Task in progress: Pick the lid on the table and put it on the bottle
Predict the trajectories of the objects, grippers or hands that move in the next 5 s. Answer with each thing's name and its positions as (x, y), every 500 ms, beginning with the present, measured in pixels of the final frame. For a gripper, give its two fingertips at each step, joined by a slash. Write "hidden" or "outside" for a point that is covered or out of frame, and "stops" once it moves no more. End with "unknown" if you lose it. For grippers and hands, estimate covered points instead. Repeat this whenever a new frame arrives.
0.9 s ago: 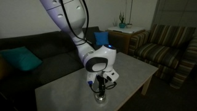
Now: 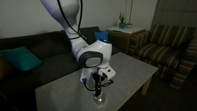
gripper: (97, 96)/(97, 88) (99, 94)/(99, 87) (100, 96)/(99, 89) (99, 96)/(100, 89) (99, 98)/(99, 91) (99, 98)/(99, 91) (100, 96)/(100, 89) (101, 95)/(101, 88) (102, 97)/(102, 89) (100, 96)/(100, 89) (99, 96)/(99, 89)

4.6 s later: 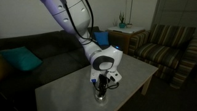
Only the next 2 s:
gripper: (100, 96)/(100, 89) (99, 96)/(99, 89) (99, 96)/(99, 87) (99, 97)/(98, 88) (94, 100)/(93, 91)

